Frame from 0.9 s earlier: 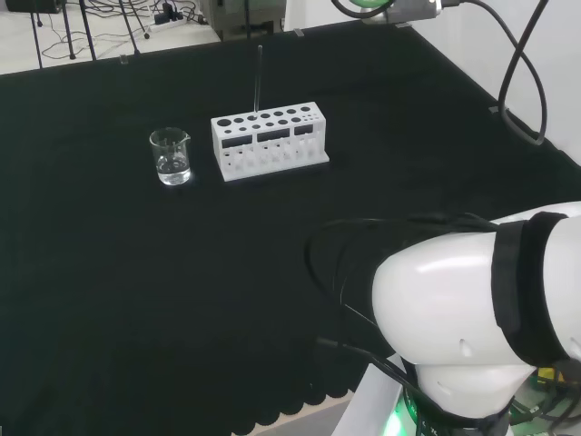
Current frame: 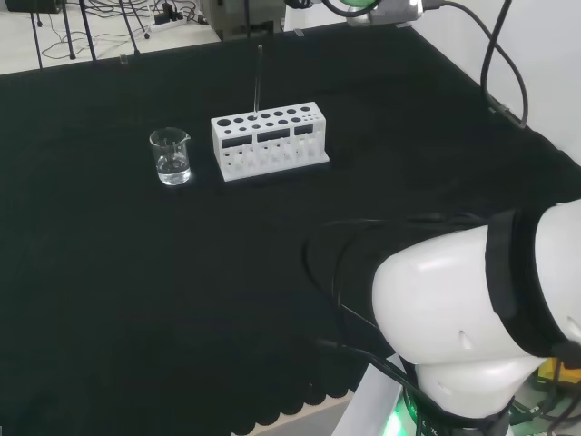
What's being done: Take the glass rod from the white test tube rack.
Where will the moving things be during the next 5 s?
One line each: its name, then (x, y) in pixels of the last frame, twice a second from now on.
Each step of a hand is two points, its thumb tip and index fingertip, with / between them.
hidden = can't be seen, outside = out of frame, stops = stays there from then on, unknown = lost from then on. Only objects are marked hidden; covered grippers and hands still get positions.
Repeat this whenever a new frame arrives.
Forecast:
five-fingered robot hand: outside outside outside (265, 10)/(257, 16) (260, 25)/(254, 29) (258, 38)/(253, 38) (261, 51)/(256, 47) (261, 57)/(257, 52) stops

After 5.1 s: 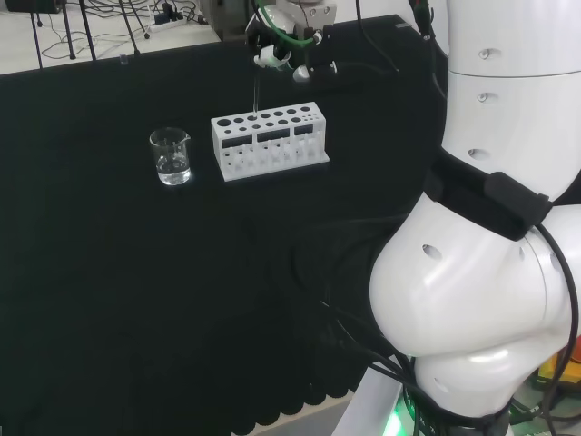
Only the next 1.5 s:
clear glass rod: (256, 96) (254, 90) (253, 71) (253, 56)
five-fingered robot hand: (258, 60)/(255, 54) (257, 53)/(254, 48) (256, 33)/(254, 29) (257, 18)/(254, 15)

